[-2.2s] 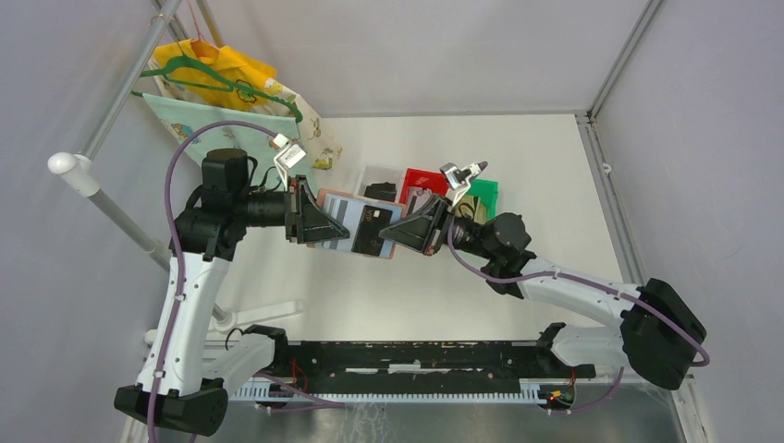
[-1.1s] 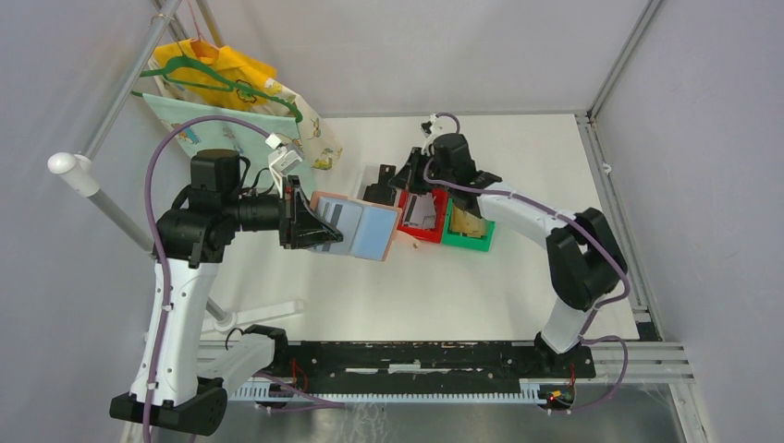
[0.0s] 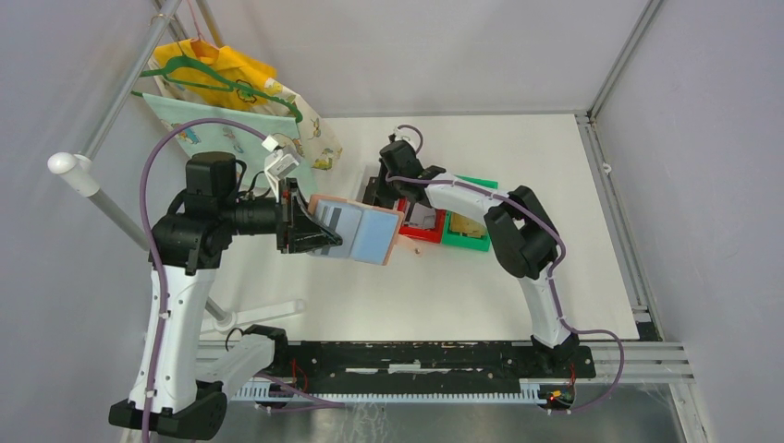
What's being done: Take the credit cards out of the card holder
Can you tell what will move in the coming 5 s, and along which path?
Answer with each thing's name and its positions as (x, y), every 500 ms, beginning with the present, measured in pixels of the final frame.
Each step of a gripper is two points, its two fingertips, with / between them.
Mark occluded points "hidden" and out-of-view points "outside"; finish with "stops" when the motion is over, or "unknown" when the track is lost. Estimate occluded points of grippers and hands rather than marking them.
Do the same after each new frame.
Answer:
robot's left gripper: (341, 233)/(342, 238) (341, 234)/(342, 239) (340, 236)/(342, 241) (341, 239)/(343, 244) (342, 238)/(343, 243) (342, 239)/(344, 243) (342, 238)/(344, 242) (341, 234)/(346, 246) (341, 241)/(344, 253) (339, 236)/(344, 248) (345, 243)/(347, 260)
robot's right gripper: (375, 191)/(377, 191) (370, 174)/(393, 177) (411, 146)/(433, 137) (385, 220)/(388, 202) (387, 221)/(388, 204) (383, 226)/(382, 207) (361, 237)/(361, 236) (362, 241)/(362, 241) (363, 241)/(363, 241) (363, 240)/(363, 240) (360, 234)/(360, 234)

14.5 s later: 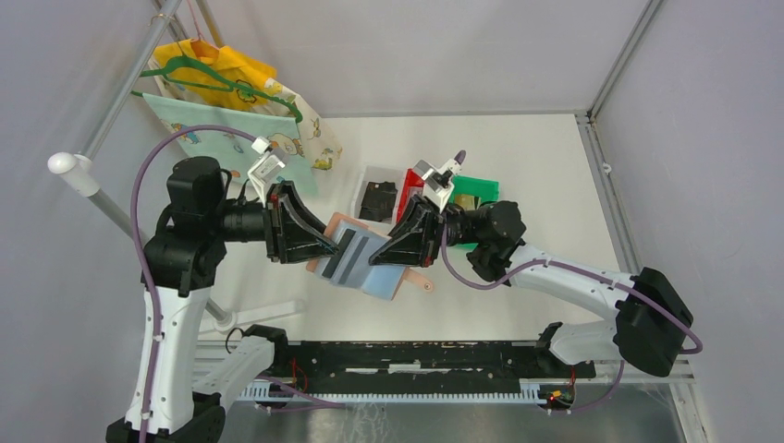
tan card holder with blue sleeves: (359, 257) (359, 258) (359, 258) (355, 259) (352, 259) (352, 254) (355, 248) (354, 242) (352, 237) stops
robot's right gripper: (368, 258)/(368, 258) (364, 259)/(364, 258) (363, 259)/(363, 259) (363, 262)/(363, 261) (354, 262)/(354, 262) (377, 249)/(369, 217) (371, 233)/(370, 198) (369, 238)/(369, 238) (361, 228)/(361, 228) (368, 237)/(368, 237) (382, 219)/(385, 199)

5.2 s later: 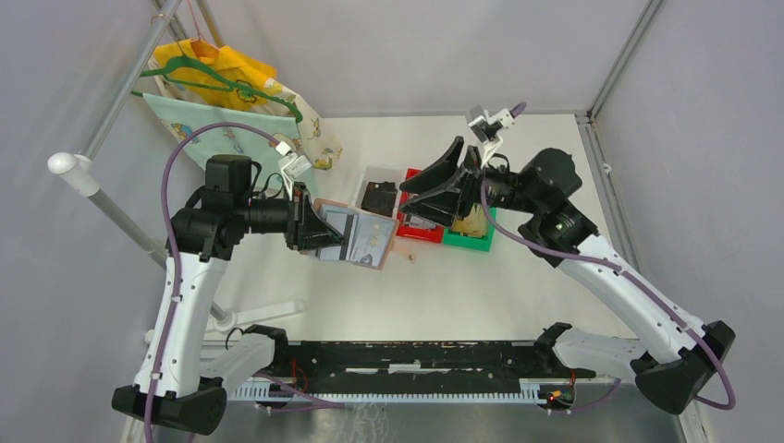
silver card with black stripe: (338, 234) (339, 233) (340, 231) (340, 231) (338, 231) (341, 230) (345, 229) (348, 229) (350, 229) (362, 251) (387, 299)
robot's right gripper: (399, 204)/(400, 186) (368, 243)/(367, 233) (357, 247)/(355, 238) (351, 247)/(349, 241) (349, 253)/(348, 244) (344, 242)/(345, 240) (345, 237)/(345, 237) (359, 238)/(359, 238) (357, 232)/(356, 230) (367, 235)/(367, 235) (367, 233)/(365, 230)

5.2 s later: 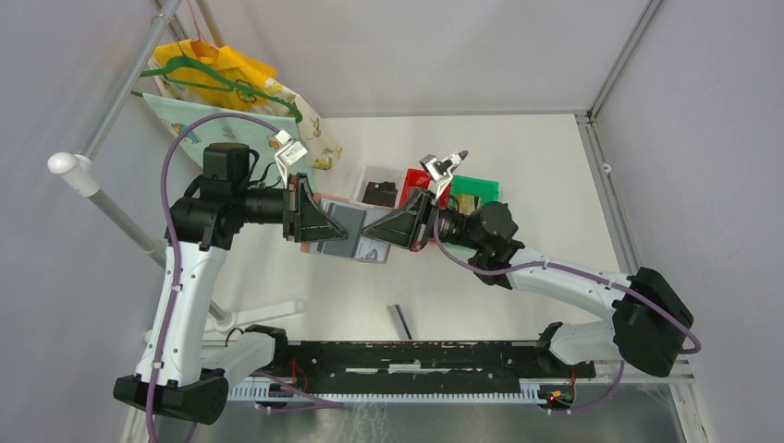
tan card holder with blue sleeves: (349, 229) (345, 225) (349, 218) (351, 209) (344, 222) (335, 241) (326, 260) (335, 241) (343, 224) (344, 231) (353, 245)
robot's left gripper: (348, 231)/(348, 233) (347, 228)/(348, 230) (347, 222)/(348, 224) (348, 208)/(348, 212) (341, 208)/(350, 223) (334, 210)/(343, 234) (339, 243)/(342, 260) (345, 242)/(345, 242) (351, 215)/(351, 215) (350, 214)/(351, 224) (349, 231)/(350, 238)
robot's right gripper: (363, 230)/(363, 230) (372, 220)/(372, 220) (379, 237)/(386, 227) (375, 236)/(371, 230) (374, 226)/(374, 226) (380, 259)/(380, 259) (357, 263)/(357, 263) (356, 266)/(359, 243) (362, 240)/(360, 226) (360, 230)/(360, 230) (365, 240)/(365, 240)

